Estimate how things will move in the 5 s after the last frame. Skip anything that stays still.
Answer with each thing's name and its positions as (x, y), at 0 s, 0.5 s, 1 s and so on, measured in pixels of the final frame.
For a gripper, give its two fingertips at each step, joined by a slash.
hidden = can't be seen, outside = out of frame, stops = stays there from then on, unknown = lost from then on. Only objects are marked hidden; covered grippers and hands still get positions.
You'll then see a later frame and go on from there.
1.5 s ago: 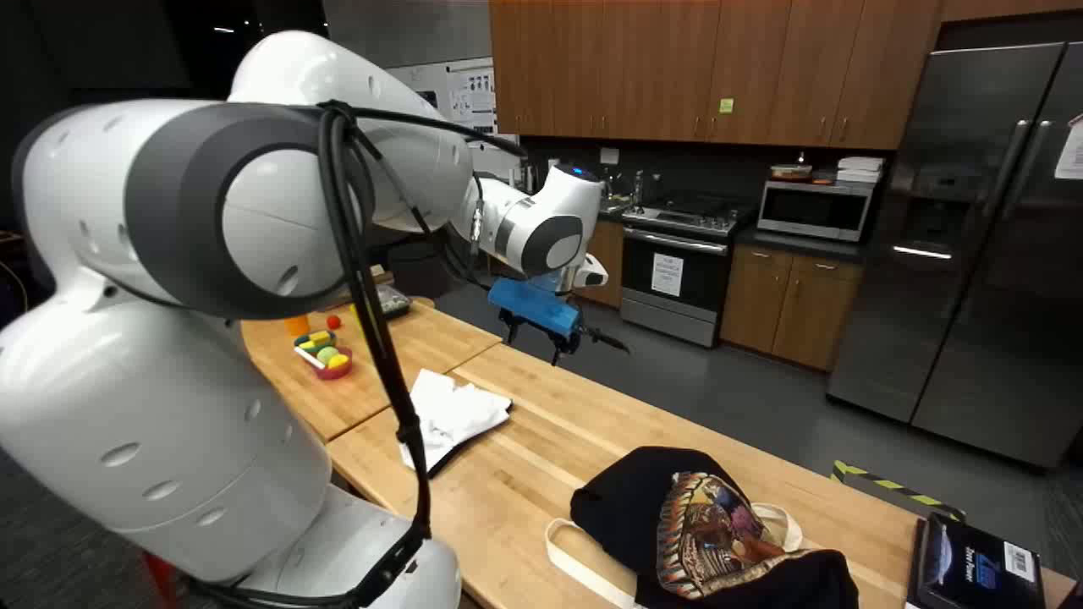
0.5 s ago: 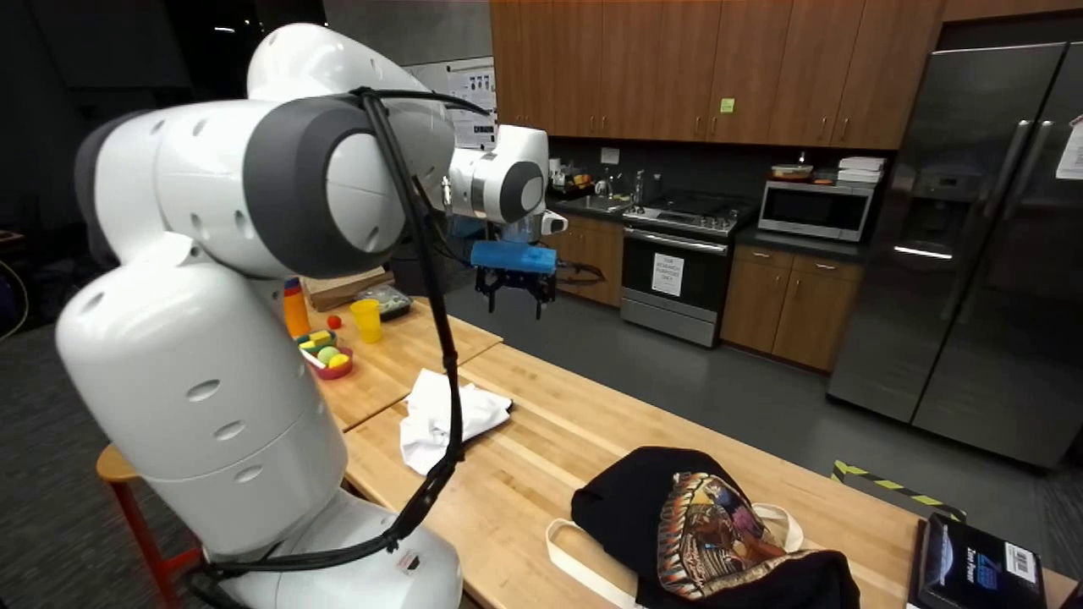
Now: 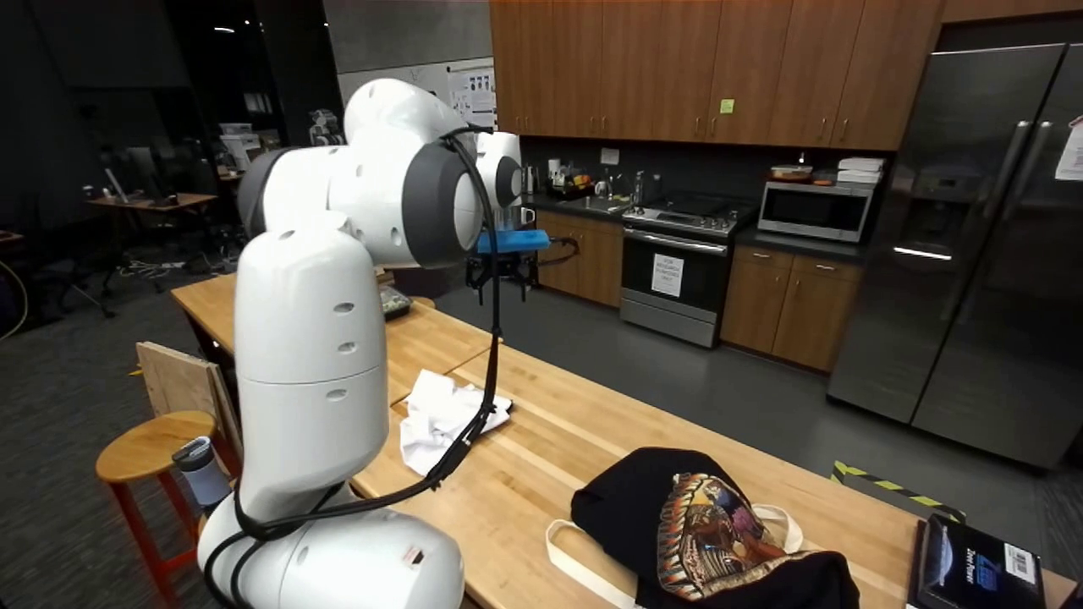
gripper: (522, 302)/(483, 306) (496, 315)/(463, 316) (492, 308)/(459, 308) (485, 320)/(450, 319) (462, 368)/(423, 371) (447, 394)/(404, 401) (461, 387)/(422, 389) (442, 381)/(406, 383) (434, 398)/(397, 401) (434, 402)/(397, 405) (443, 413)/(408, 418)

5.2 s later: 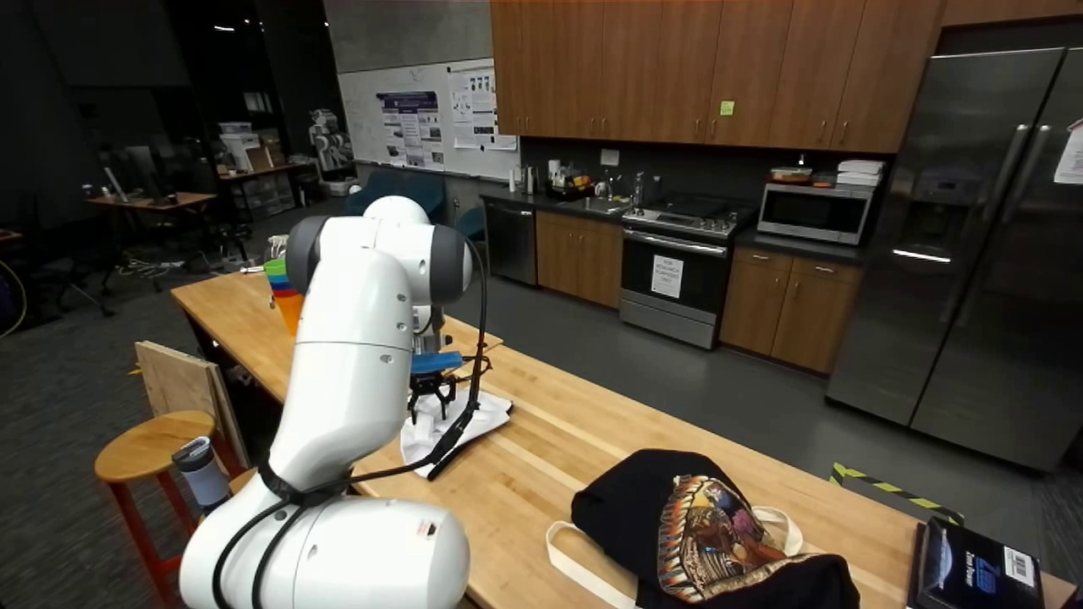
white cloth: (448, 421) (446, 410) (443, 399) (441, 388) (450, 376) (460, 363) (514, 343) (573, 323) (636, 302) (636, 298) (649, 313)
gripper: (445, 417)/(417, 421) (444, 405)/(438, 406) (430, 374)/(429, 374) (439, 305)/(438, 305) (457, 241)/(456, 241) (457, 247)/(457, 247) (525, 229)/(525, 229) (633, 167)/(632, 167) (671, 126)/(670, 127) (670, 132)/(669, 133) (692, 146)/(691, 146)

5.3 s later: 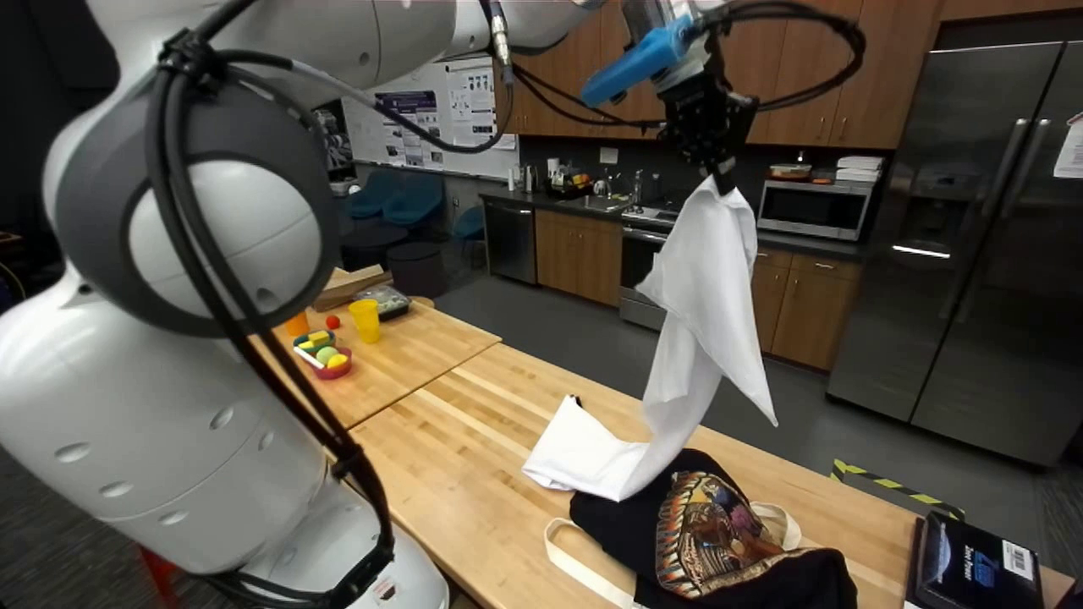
white cloth: (677, 343) (639, 420) (642, 458) (672, 474) (696, 482) (696, 482) (692, 482) (665, 479) stops
gripper: (727, 197)/(726, 197) (666, 311)/(665, 311) (677, 388)/(676, 388) (775, 413)/(773, 412) (782, 404)/(774, 402) (784, 400)/(764, 395) (774, 371)/(736, 365) (756, 360)/(705, 352) (723, 409)/(668, 404) (813, 434)/(749, 427) (796, 470)/(738, 449)

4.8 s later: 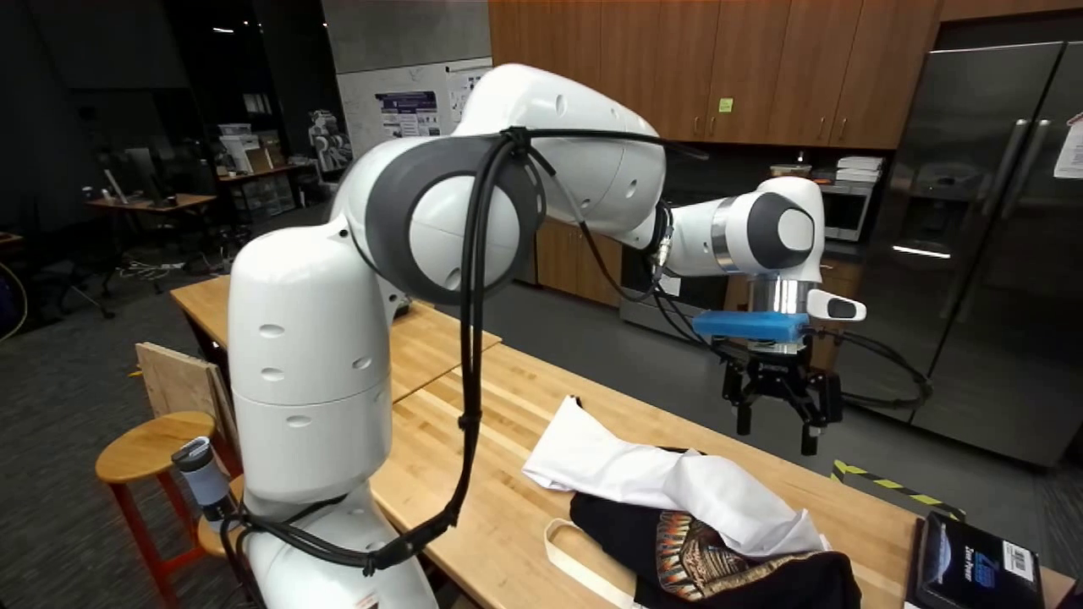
gripper: (808, 455)/(747, 436) (782, 472)/(724, 454) (725, 461)/(680, 436) (675, 461)/(647, 435) (719, 483)/(686, 460) (799, 498)/(777, 485) (854, 504)/(852, 503) (866, 509)/(848, 500) (866, 509)/(848, 500) (866, 509)/(848, 500) (872, 521)/(827, 499)

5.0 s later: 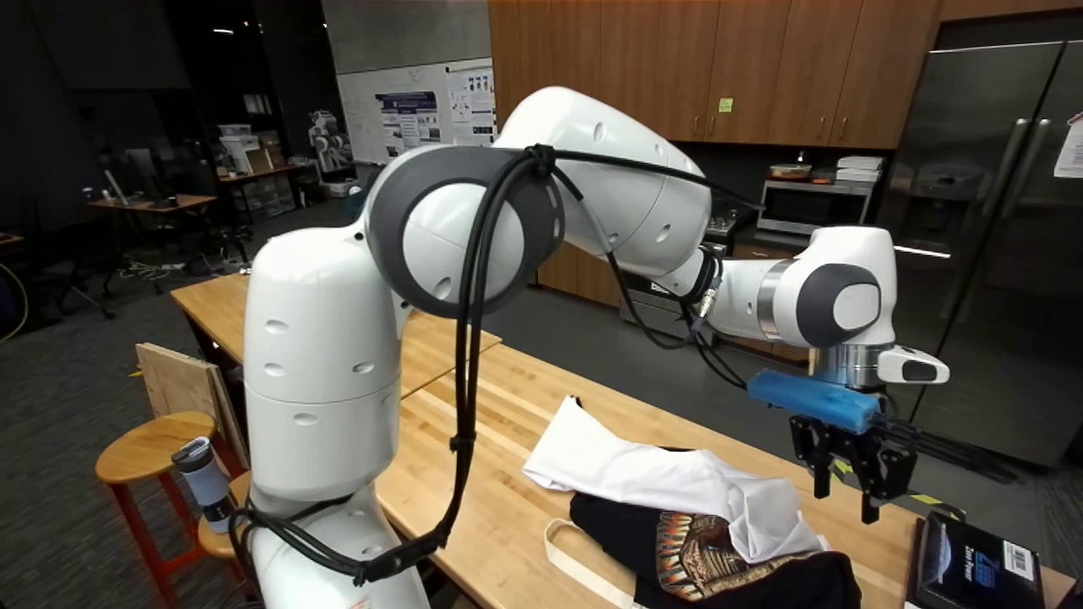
black shirt with colourful print: (702, 538) (702, 538) (702, 538) (702, 538) (702, 538) (702, 538) (702, 538) (702, 538) (702, 538) (706, 538) (724, 541)
gripper: (872, 521)/(827, 499) outside/(896, 563) outside/(801, 583) outside/(753, 598) outside/(808, 558) outside/(829, 580) outside/(843, 557) outside/(847, 547) outside/(841, 582) outside/(847, 602) (837, 595)/(837, 592)

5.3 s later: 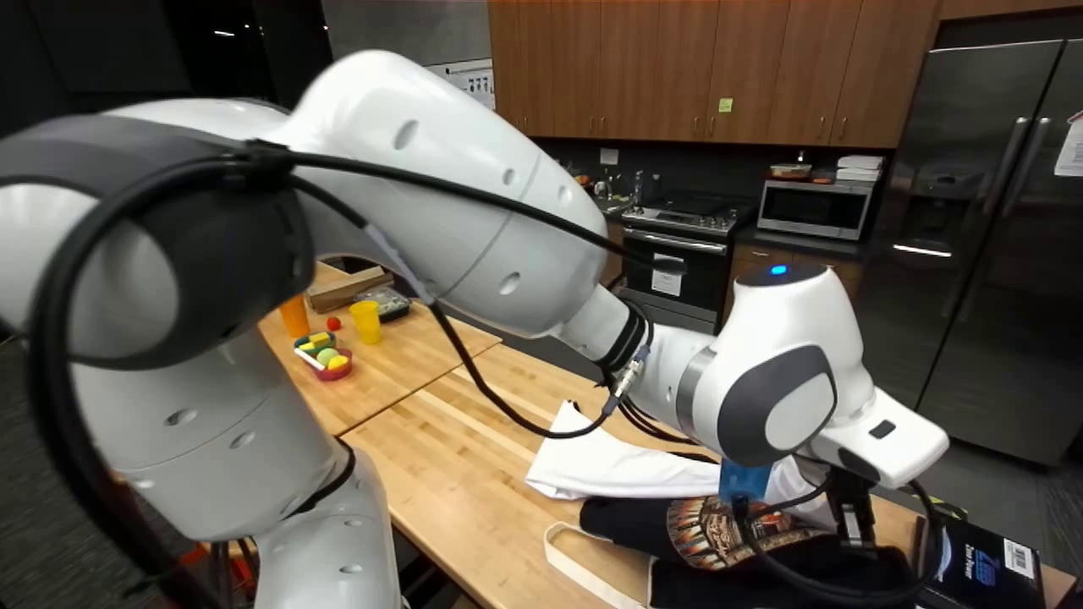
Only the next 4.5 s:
white cloth: (672, 475) (721, 500) (770, 525) (811, 545) (819, 545) (818, 544) (817, 543) (814, 541) (813, 541) (803, 537)
black shirt with colourful print: (736, 543) (760, 487) (784, 431) (772, 398) (650, 450) (631, 466) (621, 469) (616, 469) (616, 470) (605, 458)
gripper: (869, 557)/(869, 553) (989, 456)/(986, 452) (1045, 242)/(1039, 241) (775, 194)/(772, 194) (667, 323)/(665, 322) (619, 352)/(617, 351) (565, 362)/(563, 362) (553, 369)/(551, 369) (562, 374)/(560, 374) (537, 339)/(535, 339)

